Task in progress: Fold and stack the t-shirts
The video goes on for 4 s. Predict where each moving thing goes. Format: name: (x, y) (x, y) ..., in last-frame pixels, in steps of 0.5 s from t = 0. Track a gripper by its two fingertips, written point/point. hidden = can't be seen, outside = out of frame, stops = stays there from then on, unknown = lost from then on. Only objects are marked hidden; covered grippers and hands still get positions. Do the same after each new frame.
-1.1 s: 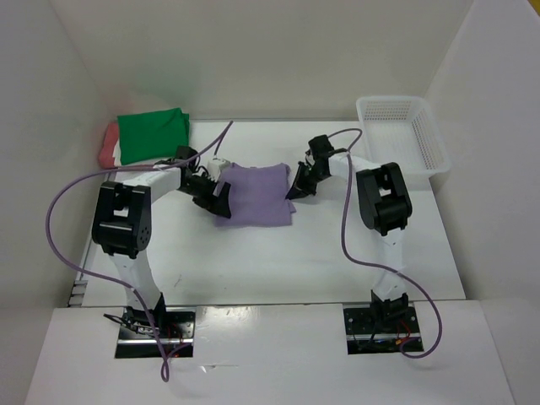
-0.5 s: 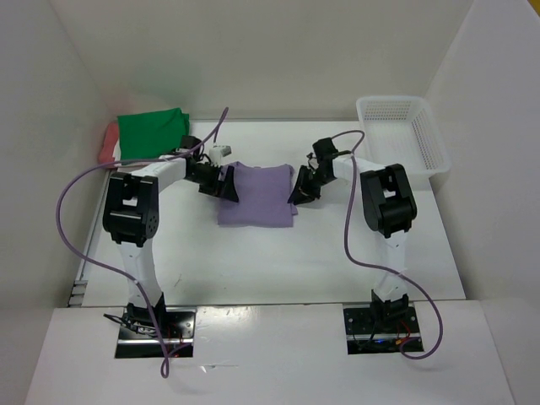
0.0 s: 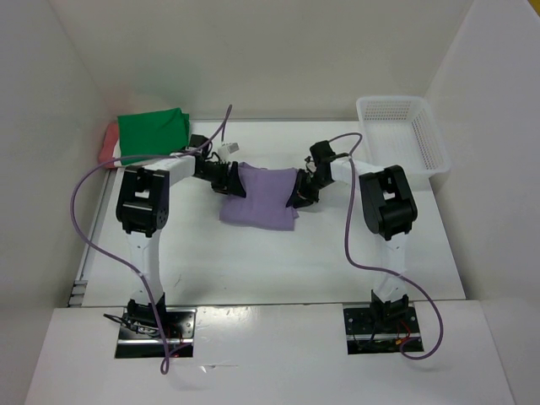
folded purple t-shirt: (260, 197) (261, 199) (245, 187) (220, 168) (195, 151) (170, 134) (156, 129) (152, 134) (150, 135)
robot's left gripper: (239, 197)/(246, 197) (247, 201)/(247, 201) (230, 186)/(230, 186) (205, 145)/(205, 145) (192, 118)/(192, 118) (159, 118)/(159, 118) (135, 123)/(135, 123) (98, 133)/(116, 135) (107, 109)/(127, 114)
robot's right gripper: (287, 206)/(290, 208) (287, 208)/(291, 210) (319, 188)/(328, 192) (322, 191)/(331, 196) (323, 196)/(332, 201) (323, 198)/(333, 203) (323, 200)/(333, 204) (317, 204)/(327, 208) (317, 204)/(329, 208)

